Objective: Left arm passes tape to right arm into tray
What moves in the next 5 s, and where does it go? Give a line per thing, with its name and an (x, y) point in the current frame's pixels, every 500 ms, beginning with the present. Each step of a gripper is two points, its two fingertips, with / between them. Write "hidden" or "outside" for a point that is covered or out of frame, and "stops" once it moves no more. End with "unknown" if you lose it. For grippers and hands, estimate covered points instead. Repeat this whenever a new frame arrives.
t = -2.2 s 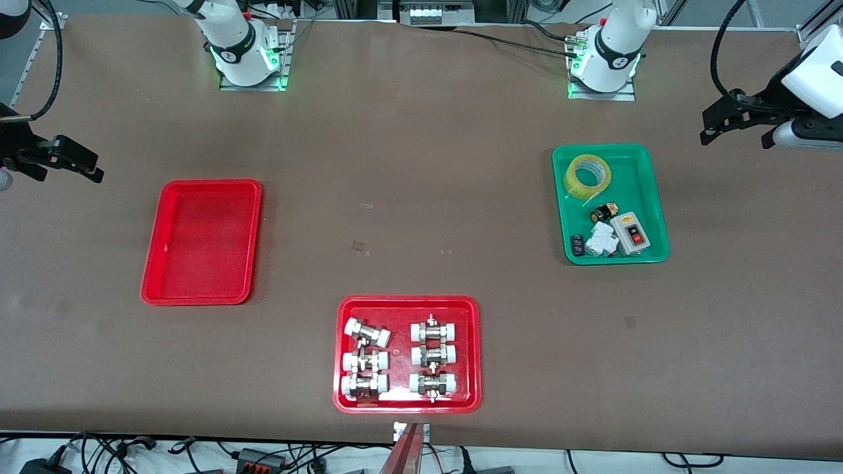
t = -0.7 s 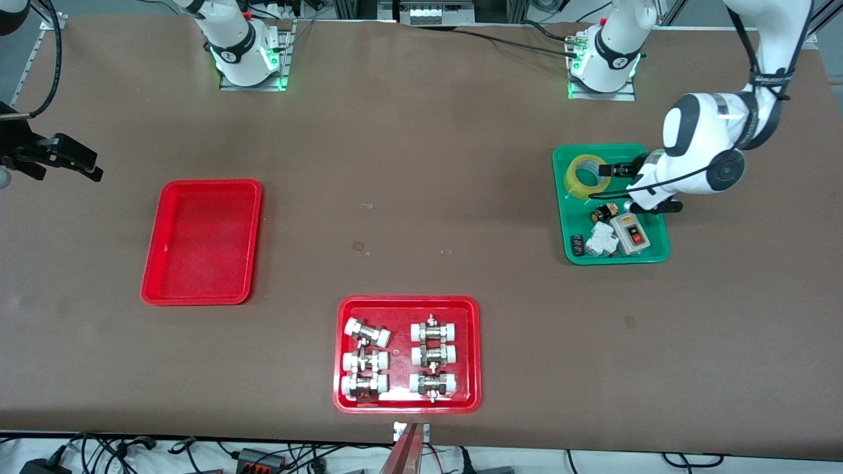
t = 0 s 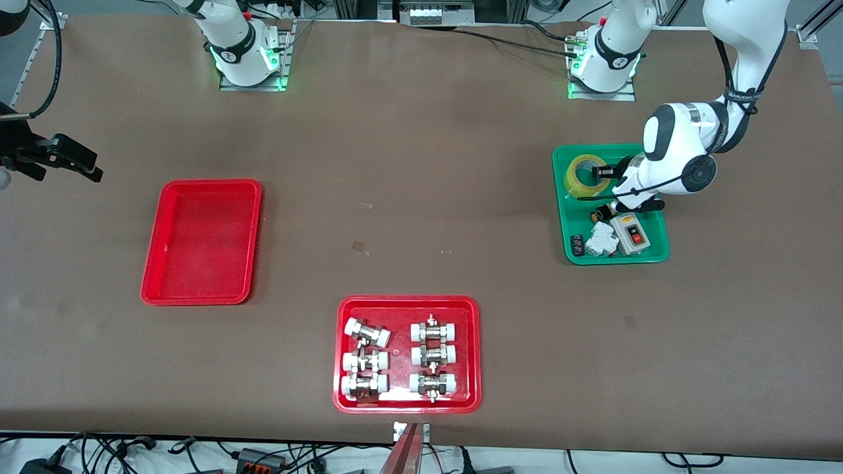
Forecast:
yellow tape roll: (587, 176) (589, 173) (586, 171) (531, 156) (449, 127) (414, 118) (418, 123) stops
robot's left gripper: (595, 172)/(614, 170) (599, 171)/(607, 171) (613, 174)/(621, 174) (535, 155)/(544, 158) (434, 114)/(442, 118) (427, 125)/(435, 128) (428, 126)/(436, 129) (433, 130)/(441, 133) stops
robot's right gripper: (48, 176)/(100, 177) (48, 176)/(100, 178) (48, 176)/(100, 177) (84, 177)/(132, 176) (186, 176)/(229, 164) (285, 150)/(321, 129) (359, 142)/(398, 130) (378, 138)/(417, 129) (388, 125)/(428, 114) (390, 125)/(428, 114) (402, 122)/(425, 116)

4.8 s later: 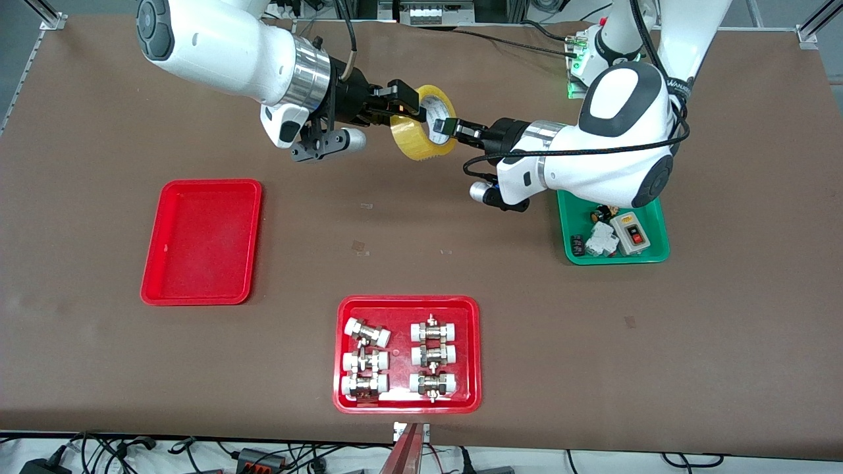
yellow tape roll: (424, 122) (425, 122) (409, 144) (289, 227) (257, 232) (230, 232) (210, 232) (207, 237) (205, 243) stops
robot's left gripper: (435, 126)/(443, 129) (436, 125)/(448, 130) (498, 140)/(525, 148) (601, 160)/(633, 171) (662, 150)/(710, 171) (722, 140)/(782, 161) (736, 129)/(802, 147) (726, 132)/(787, 135) (739, 136)/(796, 138) stops
robot's right gripper: (401, 123)/(424, 116) (403, 122)/(425, 116) (391, 141)/(412, 137) (274, 223)/(288, 228) (193, 241)/(199, 244) (195, 233)/(199, 235) (198, 230)/(200, 231) (195, 229)/(199, 231) (196, 235)/(207, 234) (144, 228)/(171, 225) (70, 201)/(113, 200)

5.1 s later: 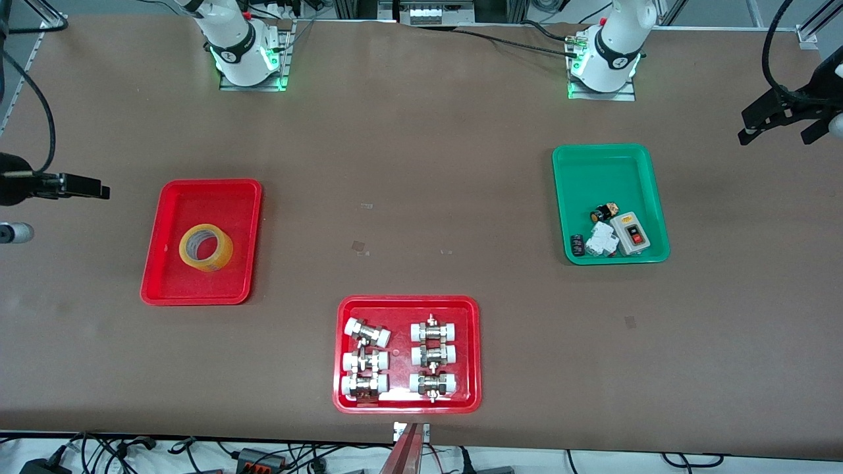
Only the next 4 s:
robot's left gripper: (743, 140)/(801, 139) (749, 141)/(808, 139) (753, 153)/(813, 152) stops
robot's right gripper: (61, 193)/(108, 193) (31, 208)/(83, 209) (25, 223)/(81, 225) (23, 207)/(79, 210) (40, 181)/(93, 184) stops

